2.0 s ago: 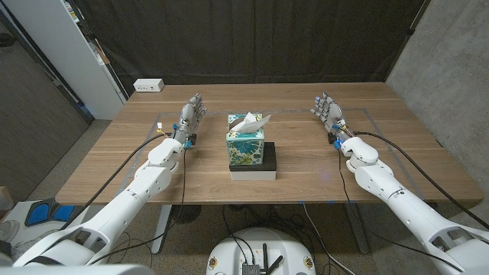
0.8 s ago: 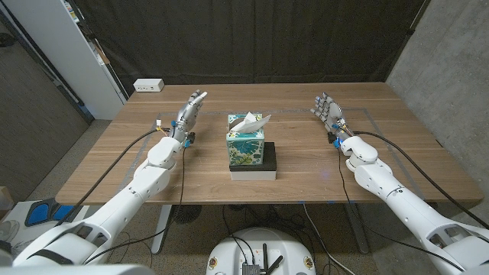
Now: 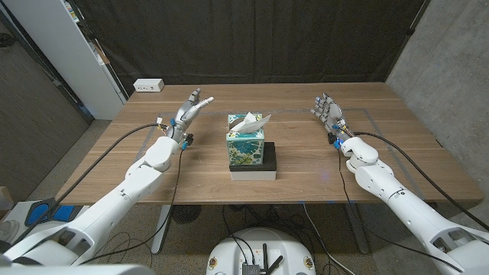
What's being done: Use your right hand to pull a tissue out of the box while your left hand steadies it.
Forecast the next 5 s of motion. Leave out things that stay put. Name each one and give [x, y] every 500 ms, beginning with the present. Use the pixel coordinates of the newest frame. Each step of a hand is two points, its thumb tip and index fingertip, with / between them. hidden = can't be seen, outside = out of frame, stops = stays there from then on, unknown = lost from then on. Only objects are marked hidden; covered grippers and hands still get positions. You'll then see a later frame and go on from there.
left robot hand: [213, 99]/[199, 89] [213, 102]/[199, 92] [212, 105]/[198, 95] [212, 108]/[197, 97] [211, 111]/[196, 100] [211, 114]/[197, 103] [212, 117]/[197, 105] [211, 122]/[197, 109] [211, 126]/[197, 113] [211, 132]/[197, 117] [210, 137]/[197, 121]
right robot hand: [311, 110]/[323, 93] [311, 110]/[323, 93] [310, 111]/[322, 93] [309, 111]/[321, 93] [308, 111]/[321, 93] [307, 111]/[320, 94] [307, 111]/[319, 95] [305, 111]/[317, 94] [303, 111]/[316, 93] stops

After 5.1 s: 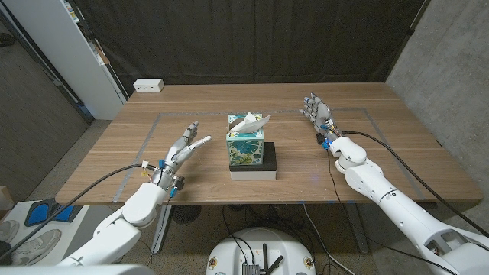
left robot hand: [210, 137]/[197, 121] [211, 143]/[197, 127] [212, 148]/[198, 130] [212, 152]/[200, 133] [214, 153]/[203, 132] [219, 155]/[210, 132] [220, 155]/[215, 130] [221, 154]/[219, 128] [222, 152]/[224, 127] [225, 151]/[229, 125] [228, 150]/[232, 123]
right robot hand: [300, 111]/[312, 93] [299, 111]/[310, 94] [296, 110]/[307, 93] [294, 109]/[304, 92] [293, 109]/[303, 91] [293, 108]/[303, 91] [293, 108]/[302, 90] [293, 106]/[302, 89] [293, 106]/[302, 88] [295, 106]/[304, 88] [297, 107]/[307, 89]

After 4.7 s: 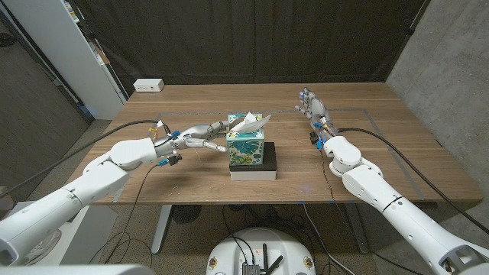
teal floral tissue box: [245, 140] [248, 140] [246, 138] [245, 137] [245, 136] [245, 133] [244, 130] stops
white tissue: [250, 124] [253, 125] [251, 123] [251, 120] [251, 118] [252, 115] [253, 112] stops
left robot hand: [226, 150]/[230, 123] [229, 150]/[234, 122] [230, 147]/[233, 122] [231, 145]/[232, 121] [231, 143]/[233, 119] [229, 139]/[233, 114] [228, 135]/[232, 110] stops
right robot hand: [296, 106]/[305, 88] [298, 108]/[308, 89] [298, 108]/[308, 89] [297, 107]/[307, 89] [298, 108]/[309, 90] [298, 110]/[309, 91] [299, 111]/[309, 92] [298, 110]/[309, 92] [299, 111]/[311, 94] [302, 113]/[313, 96] [304, 115]/[315, 98]

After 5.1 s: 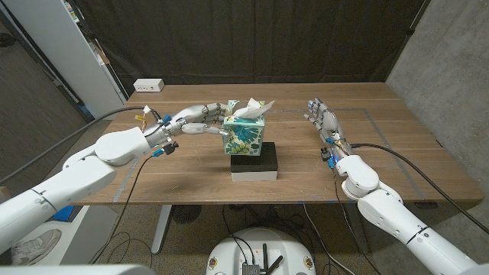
right robot hand: [305, 115]/[316, 99] [309, 120]/[320, 104] [313, 125]/[324, 109] [316, 129]/[328, 113] [318, 131]/[330, 115] [317, 131]/[331, 114] [314, 126]/[329, 108] [314, 119]/[328, 99] [313, 113]/[326, 92] [314, 107]/[325, 84] [313, 98]/[324, 78]

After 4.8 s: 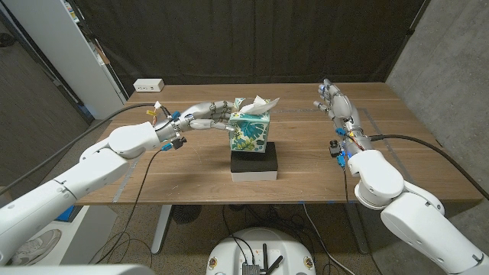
right robot hand: [314, 102]/[325, 79] [312, 92]/[321, 77] [311, 82]/[317, 75] [308, 74]/[313, 72] [300, 76]/[307, 69] [293, 77]/[301, 66] [286, 76]/[295, 63] [279, 76]/[287, 62] [267, 78]/[274, 62] [258, 85]/[264, 69] [253, 93]/[263, 74]

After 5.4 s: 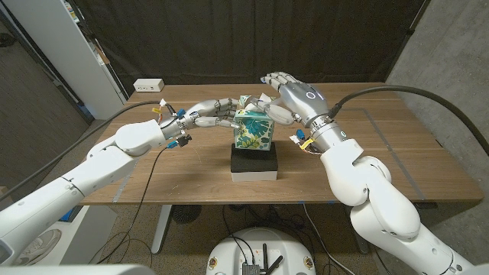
white tissue: [264, 104] [264, 103] [264, 103] [263, 103] [262, 102] [260, 99] [259, 96] [260, 92] [261, 88] [261, 84] [261, 81]
right robot hand: [250, 99]/[261, 79] [251, 106]/[263, 83] [260, 109]/[268, 89] [268, 108]/[272, 95] [270, 104]/[272, 93] [269, 96]/[271, 89] [268, 88]/[271, 82] [269, 79]/[271, 74] [269, 71]/[272, 66] [269, 63]/[272, 59] [270, 59]/[272, 55]

